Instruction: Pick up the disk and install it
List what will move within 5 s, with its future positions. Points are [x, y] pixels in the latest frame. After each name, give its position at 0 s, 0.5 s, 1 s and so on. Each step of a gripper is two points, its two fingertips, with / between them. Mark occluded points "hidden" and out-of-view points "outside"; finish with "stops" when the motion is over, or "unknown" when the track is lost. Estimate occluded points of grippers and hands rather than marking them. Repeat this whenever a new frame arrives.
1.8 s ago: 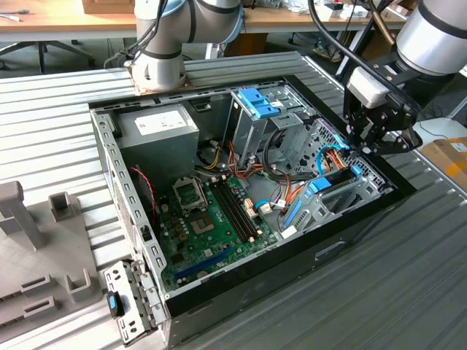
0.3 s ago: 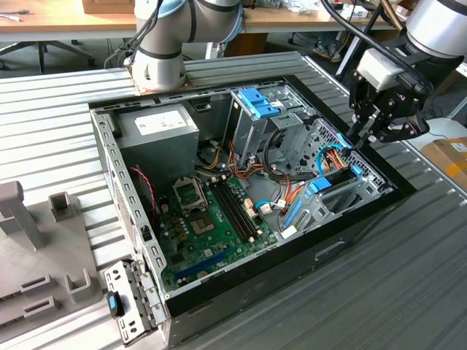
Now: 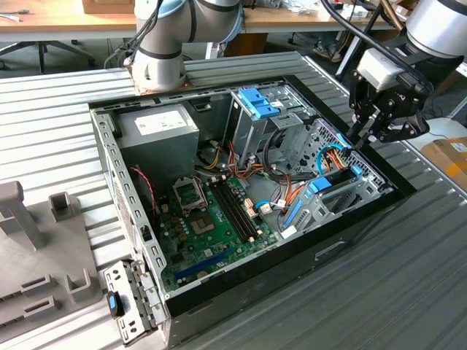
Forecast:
gripper: [356, 134]/[364, 144] [356, 134]/[364, 143] [356, 135]/[365, 144] [355, 139]/[363, 148] [354, 141]/[363, 150] [350, 143]/[359, 152] [349, 144]/[358, 153] [348, 146]/[356, 155] [348, 146]/[356, 155] [351, 149]/[353, 152] [351, 149]/[353, 152]

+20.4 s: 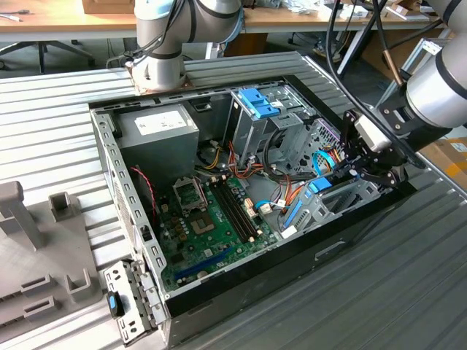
gripper: [342, 169]/[344, 172] [341, 169]/[343, 173] [341, 170]/[343, 173] [341, 170]/[343, 173] [341, 170]/[343, 173] [341, 169]/[343, 173] [337, 161]/[349, 181] [342, 152]/[355, 172] [340, 143]/[353, 163] [336, 142]/[350, 162] [333, 139]/[346, 159]

